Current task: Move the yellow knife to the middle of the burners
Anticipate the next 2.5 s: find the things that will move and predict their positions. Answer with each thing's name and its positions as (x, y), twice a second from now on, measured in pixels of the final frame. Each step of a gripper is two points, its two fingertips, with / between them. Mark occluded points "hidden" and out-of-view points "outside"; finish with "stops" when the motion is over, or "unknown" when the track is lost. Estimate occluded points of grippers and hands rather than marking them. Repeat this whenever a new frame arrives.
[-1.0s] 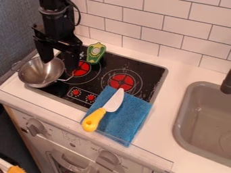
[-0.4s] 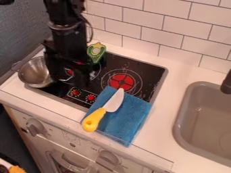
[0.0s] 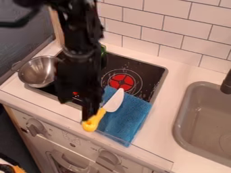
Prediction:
toy knife with yellow handle: (104, 110) (103, 108) (99, 107) (91, 105) (93, 75) (102, 68)
black robot gripper: (63, 103)/(87, 120) (71, 113)/(95, 126) (72, 116)/(94, 126) (65, 116)/(81, 124) (72, 86)/(87, 91) (83, 76)/(98, 81)

